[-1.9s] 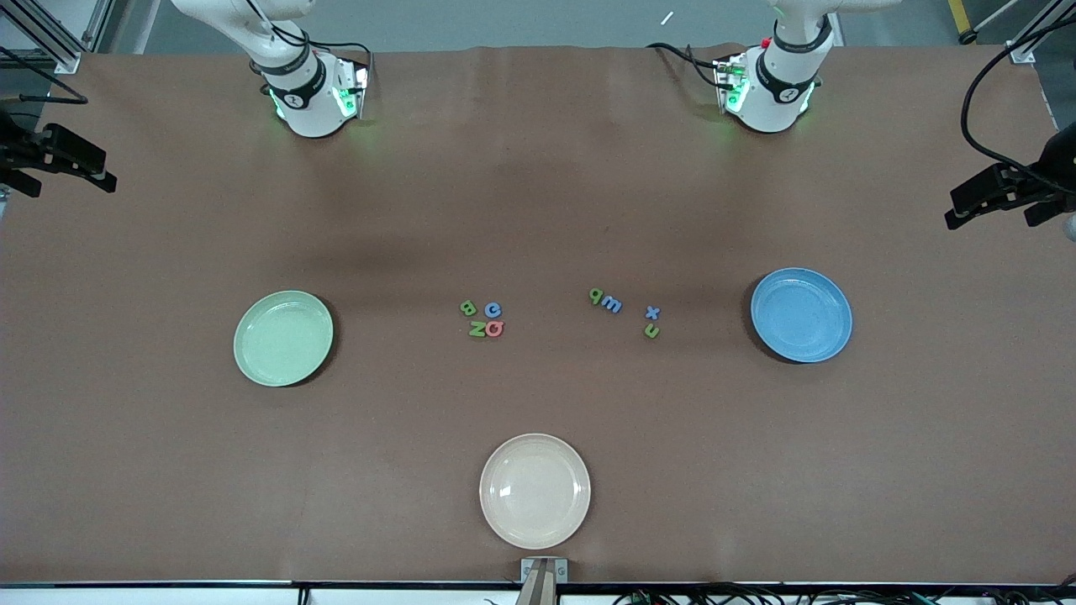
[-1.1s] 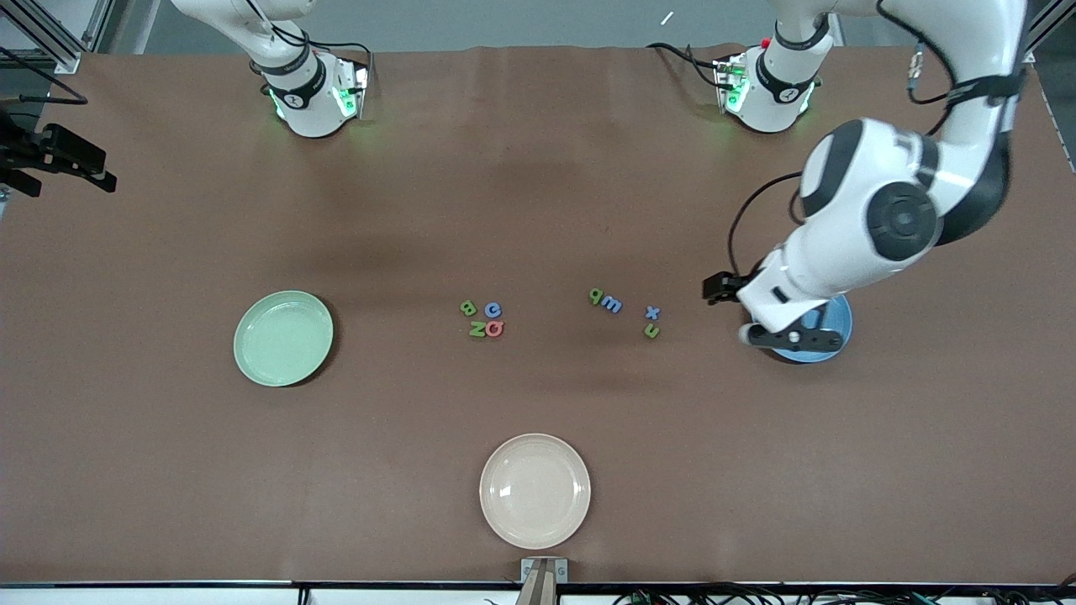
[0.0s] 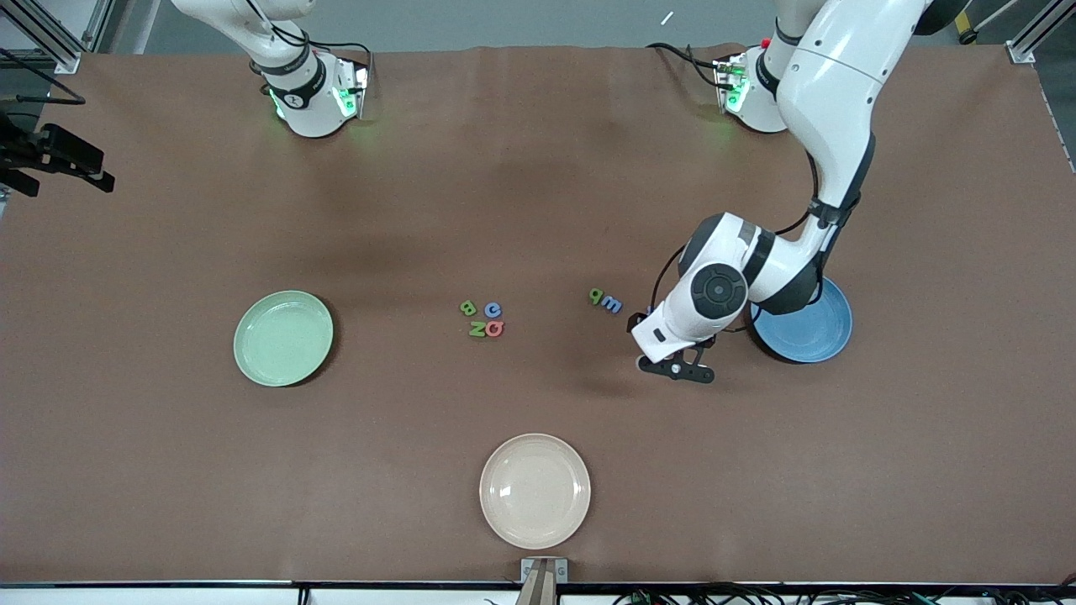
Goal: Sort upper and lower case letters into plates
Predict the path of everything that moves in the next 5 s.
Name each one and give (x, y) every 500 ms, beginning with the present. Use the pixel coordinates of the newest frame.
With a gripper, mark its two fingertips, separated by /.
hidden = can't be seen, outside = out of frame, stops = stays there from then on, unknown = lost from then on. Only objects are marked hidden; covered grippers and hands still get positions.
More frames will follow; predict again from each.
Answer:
robot's left gripper: (640, 334)/(685, 342) (633, 328)/(670, 334) (637, 329)/(662, 333) (642, 332)/(655, 334) (644, 339)/(658, 339) (692, 326)/(707, 327) (777, 304)/(792, 305) (816, 309)/(831, 311) (813, 312)/(827, 314) (812, 312)/(826, 314) (804, 310)/(838, 317)

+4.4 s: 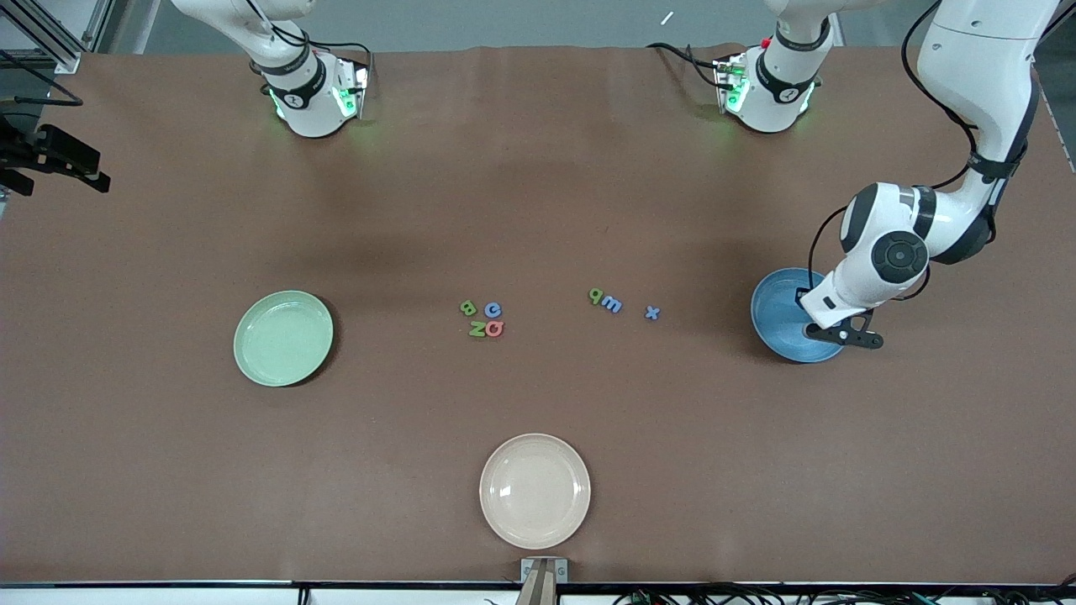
robot's left gripper: (812, 312)/(826, 314) (808, 311)/(831, 315) (779, 306)/(826, 316) (700, 307)/(747, 315) (644, 307)/(687, 320) (633, 314)/(672, 327) (634, 319)/(663, 327) (638, 321)/(660, 326) (636, 317)/(658, 322) (640, 314)/(654, 317) (657, 309)/(668, 311)

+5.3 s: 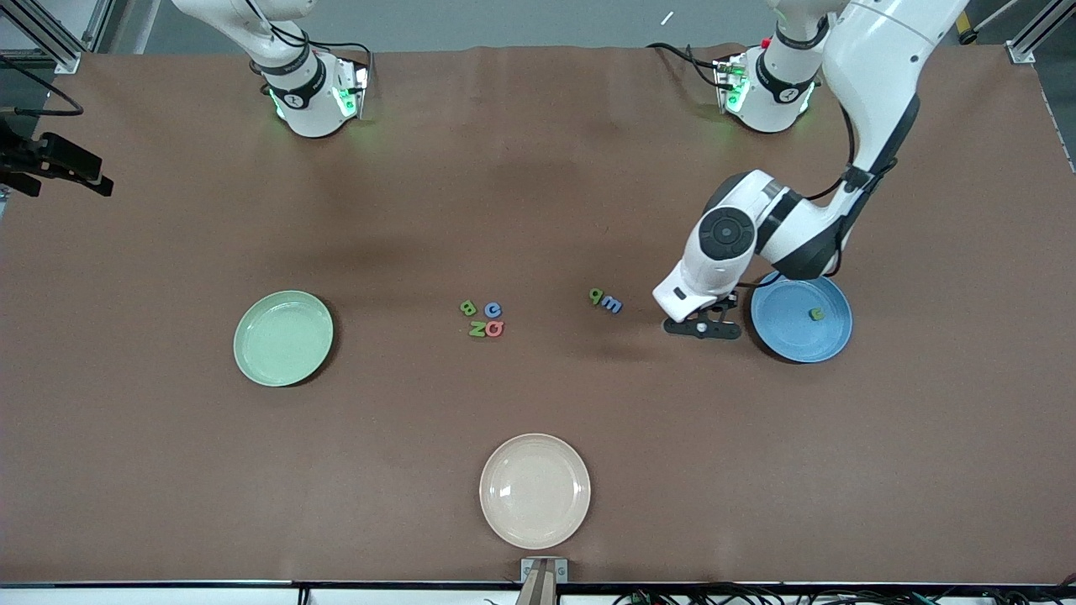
robot's left gripper: (686, 310)/(698, 311) (750, 305)/(763, 306) (783, 299)/(795, 301) (810, 296)/(822, 298) (806, 299)/(818, 301) (800, 300)/(824, 305) (774, 302)/(819, 315) (728, 296)/(775, 305) (669, 289)/(714, 291) (617, 295)/(659, 282) (606, 306)/(633, 274)
robot's right gripper: (42, 190)/(109, 190) (42, 192)/(109, 191) (42, 193)/(109, 192) (42, 193)/(109, 192) (41, 193)/(108, 192) (40, 193)/(107, 192) (45, 221)/(111, 221) (119, 295)/(175, 297) (216, 318)/(262, 335) (318, 307)/(353, 332) (381, 303)/(410, 332)

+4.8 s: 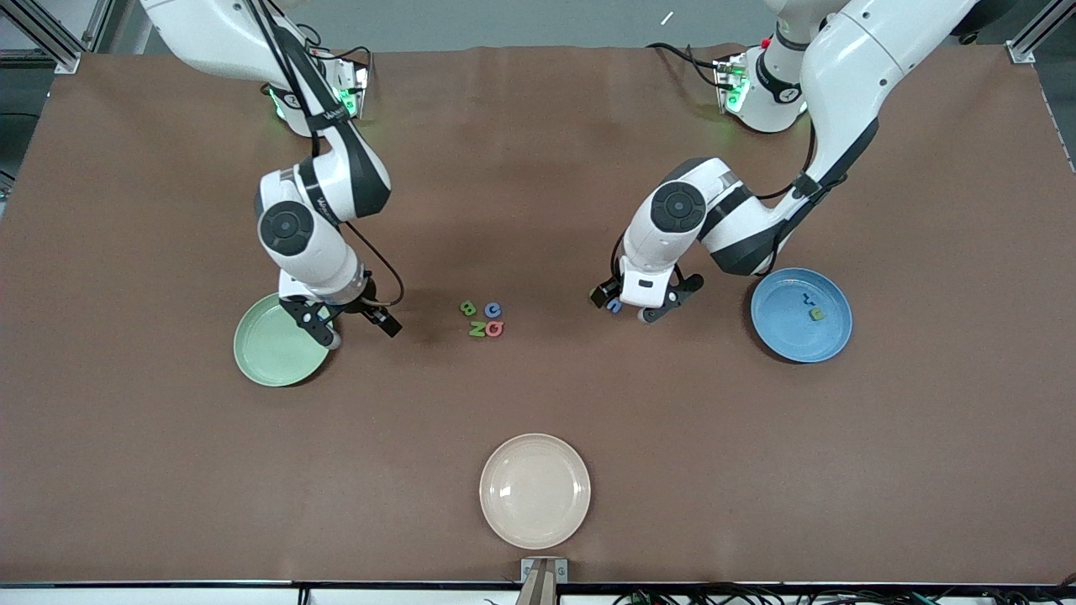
green uppercase letter B: (469, 308) (469, 308) (469, 308) hidden hidden hidden hidden hidden hidden (482, 333) (482, 333)
robot's left gripper: (603, 301)/(637, 276) (601, 308)/(626, 275) (598, 315)/(622, 286) (601, 319)/(621, 293) (600, 314)/(616, 294) (601, 310)/(608, 301) (609, 320)/(616, 310) (647, 330)/(655, 321) (705, 308)/(716, 302) (763, 305)/(777, 303) (786, 315)/(800, 314)
robot's right gripper: (361, 301)/(392, 329) (407, 308)/(433, 338) (443, 299)/(468, 328) (448, 295)/(473, 324) (446, 292)/(472, 322) (438, 276)/(465, 308) (443, 282)/(471, 312) (451, 294)/(479, 324) (453, 310)/(482, 341) (456, 327)/(486, 354) (455, 339)/(485, 358)

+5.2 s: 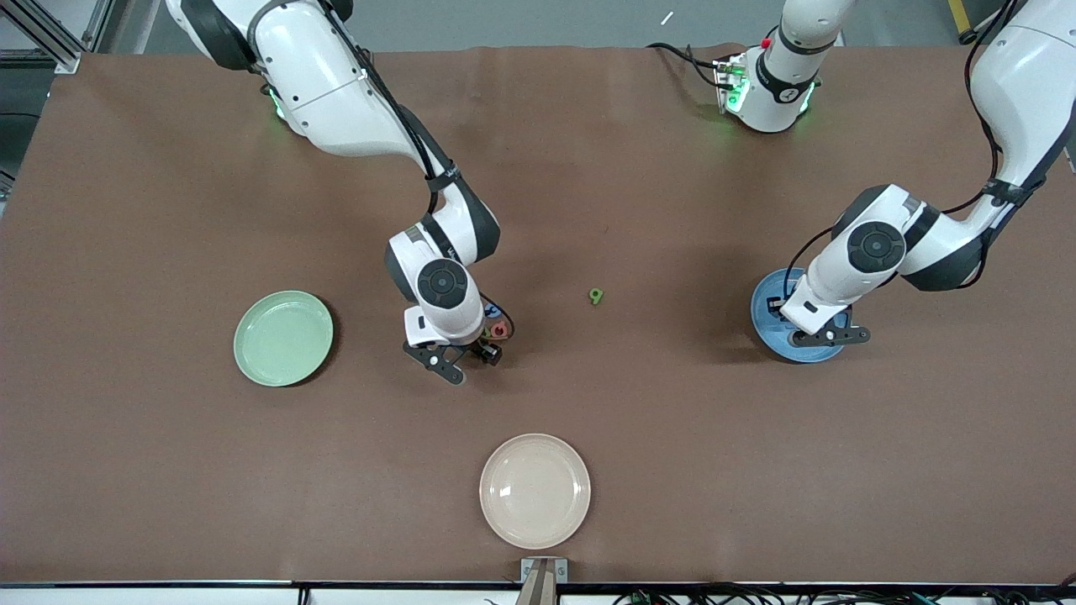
robot's left gripper: (784, 317)/(797, 317) (785, 318)/(798, 318) (773, 319)/(805, 318) (717, 308)/(764, 310) (631, 292)/(678, 292) (585, 282)/(629, 285) (568, 295)/(611, 299) (576, 300)/(603, 302) stops
robot's right gripper: (457, 339)/(486, 357) (465, 338)/(490, 353) (454, 354)/(468, 362) (363, 365)/(379, 372) (280, 349)/(296, 353) (291, 329)/(306, 332) (278, 318)/(315, 326) (380, 314)/(422, 331) (464, 316)/(500, 336) (459, 321)/(492, 345) (464, 317)/(491, 343)

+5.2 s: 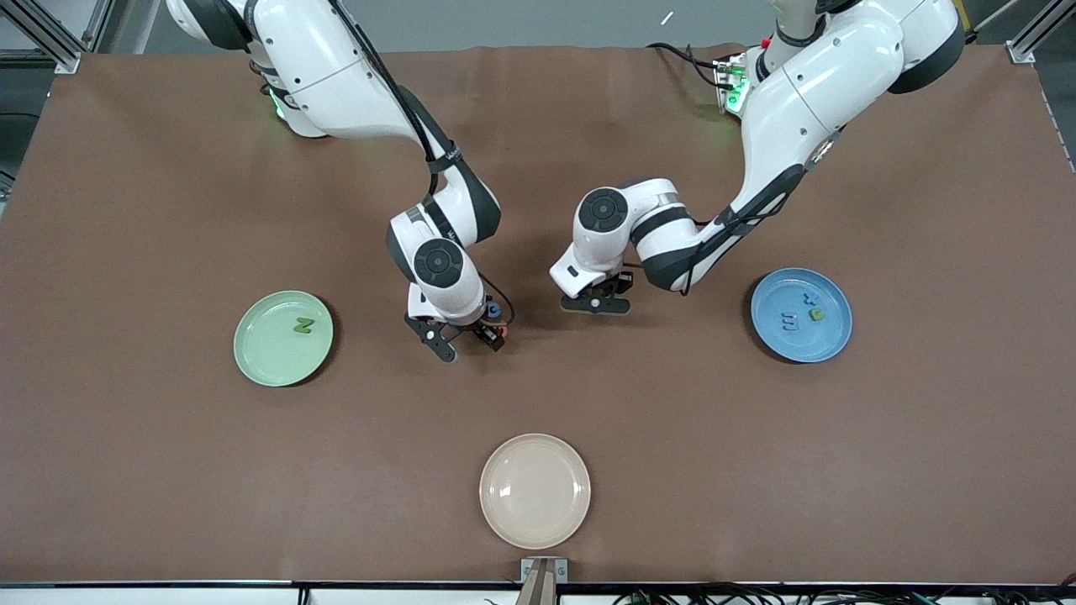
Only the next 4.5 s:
robot's left gripper: (583, 293)/(604, 294) (585, 291)/(599, 292) (597, 298)/(610, 298) (659, 301)/(674, 300) (739, 300)/(754, 299) (771, 303)/(785, 303) (780, 298)/(794, 299) (783, 294)/(796, 295) (775, 294)/(804, 297) (778, 306)/(826, 307)
robot's right gripper: (465, 316)/(492, 342) (473, 314)/(496, 336) (467, 322)/(487, 342) (475, 329)/(486, 339) (408, 360)/(420, 370) (268, 355)/(284, 362) (257, 339)/(272, 344) (262, 330)/(276, 335) (258, 325)/(285, 335) (295, 316)/(334, 336)

